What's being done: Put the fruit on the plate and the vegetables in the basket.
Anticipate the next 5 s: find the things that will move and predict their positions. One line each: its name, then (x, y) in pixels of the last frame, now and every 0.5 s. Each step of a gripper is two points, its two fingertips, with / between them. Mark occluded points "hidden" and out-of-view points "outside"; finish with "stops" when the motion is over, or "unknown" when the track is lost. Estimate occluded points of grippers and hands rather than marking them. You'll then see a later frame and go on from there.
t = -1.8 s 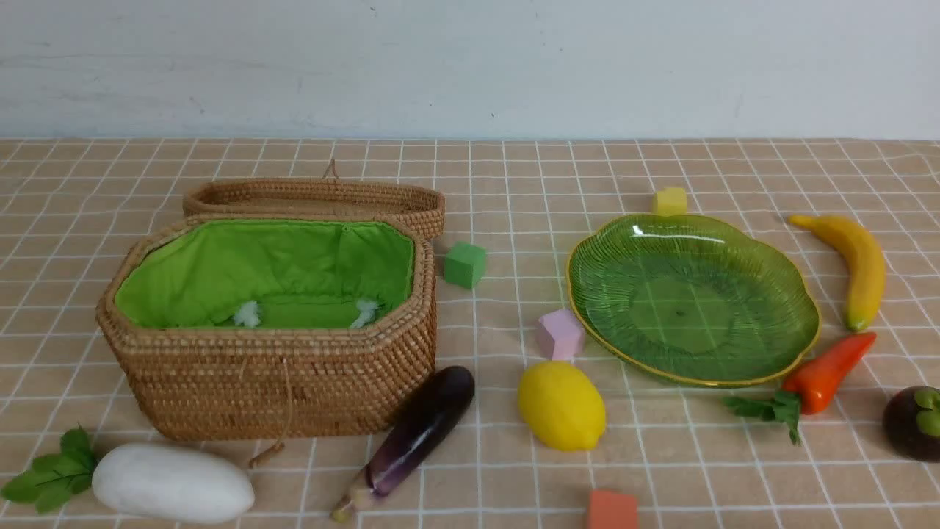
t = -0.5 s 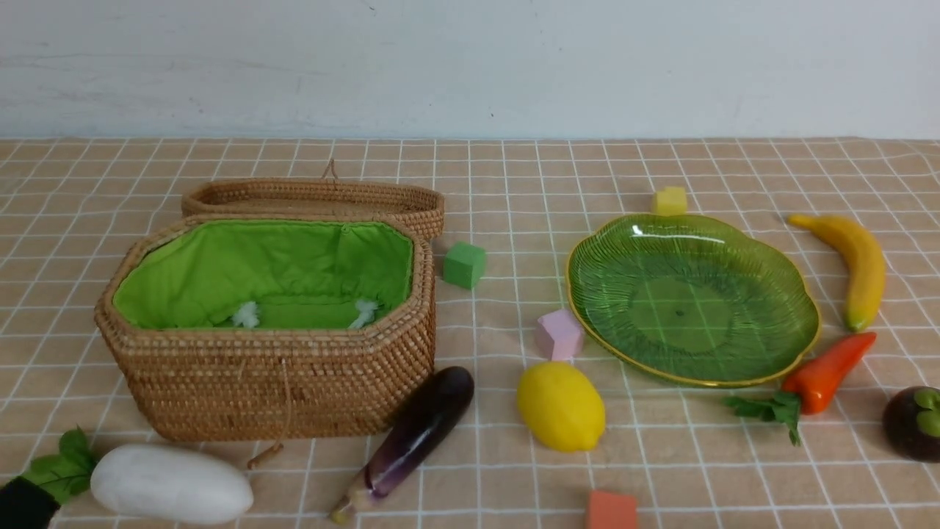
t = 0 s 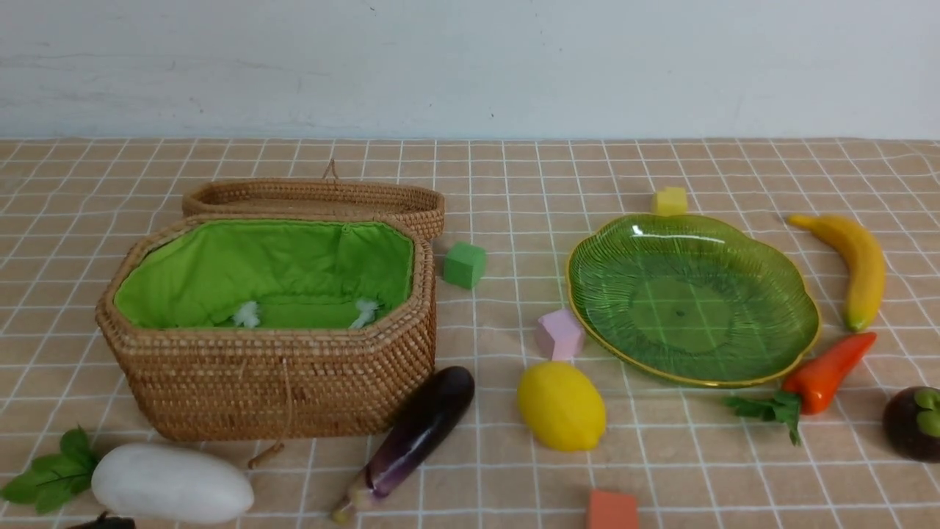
white radish with green leaves: (147, 480) (147, 480) (147, 480) (149, 469) (146, 472) (141, 497) (153, 516) (130, 462) (190, 288) (248, 279) (272, 326)
robot's left gripper: outside (200, 503)/(200, 503) (169, 452)/(180, 509) (194, 440)/(176, 513) (185, 445)/(169, 502) (164, 478)/outside (184, 522)/outside (163, 460)/(174, 527) (217, 153)/(252, 209) (262, 153)/(298, 203) (363, 512)/(363, 512)

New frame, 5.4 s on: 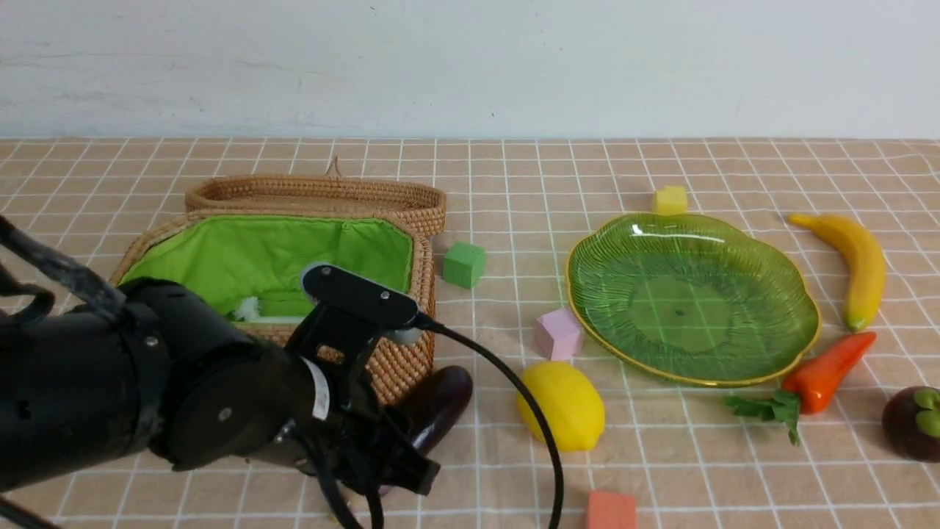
purple eggplant: (413, 436) (407, 442) (370, 371) (285, 185) (298, 253) (308, 307) stops
yellow lemon: (561, 406) (561, 406) (561, 406) (561, 406) (561, 406) (561, 406) (564, 405) (573, 405) (641, 322) (694, 291) (702, 305)
robot's left gripper: (366, 441)/(400, 460) (387, 473)/(419, 492) (382, 456)/(408, 486) (225, 189)/(235, 227) (213, 194)/(268, 249) (59, 278)/(59, 278) (61, 491)/(61, 491) (63, 497)/(63, 497) (54, 452)/(54, 452) (88, 361)/(88, 361) (89, 362)/(89, 362)
robot's right gripper: outside outside outside outside outside (732, 363)/(749, 360) (560, 405)/(611, 372) (531, 419)/(587, 382) (542, 343)/(603, 319) (661, 297)/(726, 295) (817, 271)/(880, 271)

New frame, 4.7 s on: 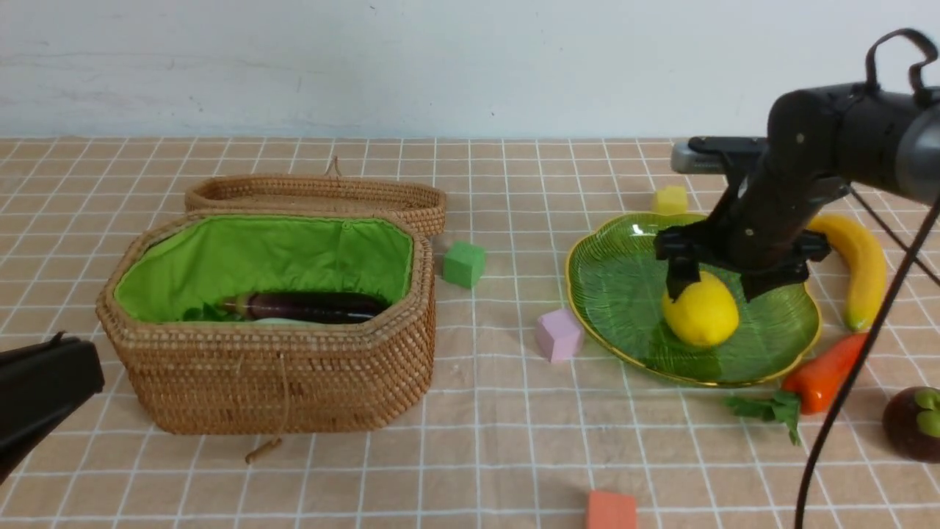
yellow lemon: (701, 309) (703, 303) (709, 301) (714, 304) stops
dark purple mangosteen: (916, 423) (916, 423) (918, 426) (832, 375) (681, 296) (653, 302) (662, 314) (692, 347) stops
orange carrot with green leaves: (812, 382) (812, 382) (812, 382) (812, 382) (812, 382) (812, 382) (813, 382) (830, 397) (849, 436) (652, 365) (455, 294)
robot's left gripper: (89, 362)/(89, 362) (92, 369)/(92, 369) (96, 376)/(96, 376) (92, 367)/(92, 367) (87, 357)/(87, 357) (94, 374)/(94, 374) (97, 384)/(97, 384) (106, 395)/(107, 395) (111, 412)/(112, 413) (75, 393)/(76, 394) (57, 365)/(58, 365)
robot's right gripper: (671, 291)/(740, 290) (930, 344)/outside (880, 411)/outside (861, 360)/(933, 382) (623, 289)/(676, 285) (744, 268)/(799, 266) (837, 324)/(883, 356) (840, 358)/(877, 379) (868, 395)/(898, 407) (700, 176)/(727, 182) (291, 127)/(315, 115)

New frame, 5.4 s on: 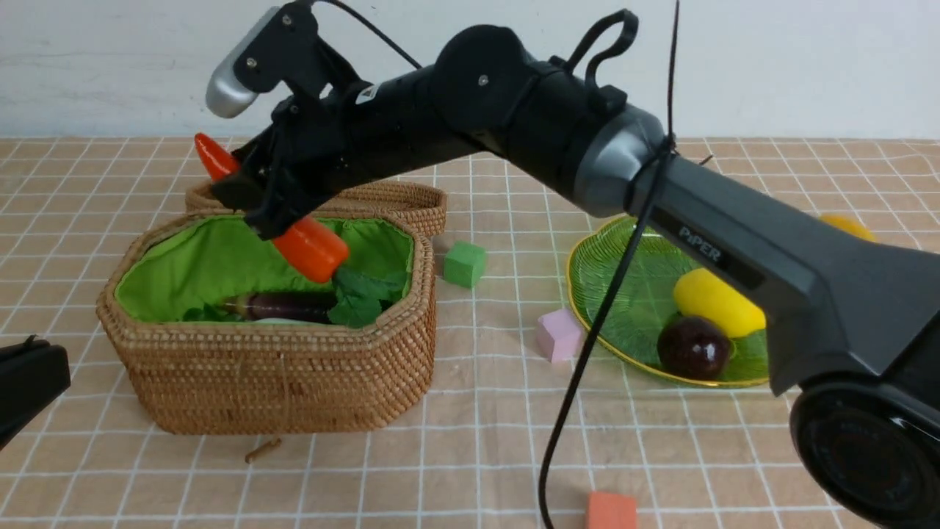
orange carrot with green leaves: (297, 238) (296, 286) stops
yellow banana: (858, 262) (858, 262) (858, 262) (858, 262) (868, 242) (693, 223) (697, 244) (699, 256) stops
robot's left gripper: (56, 364)/(58, 365) (52, 336)/(55, 338) (55, 336)/(58, 337) (60, 348)/(64, 349) (69, 370)/(72, 372) (75, 390)/(79, 392) (68, 371)/(73, 374) outside (49, 522)/(49, 522) outside outside
robot's right gripper: (226, 193)/(248, 162) (425, 118)/(463, 93) (887, 160)/(893, 160) (850, 269)/(905, 280) (858, 262)/(892, 265) (708, 239)/(715, 212) (703, 232)/(719, 182) (872, 204)/(873, 204) outside outside outside

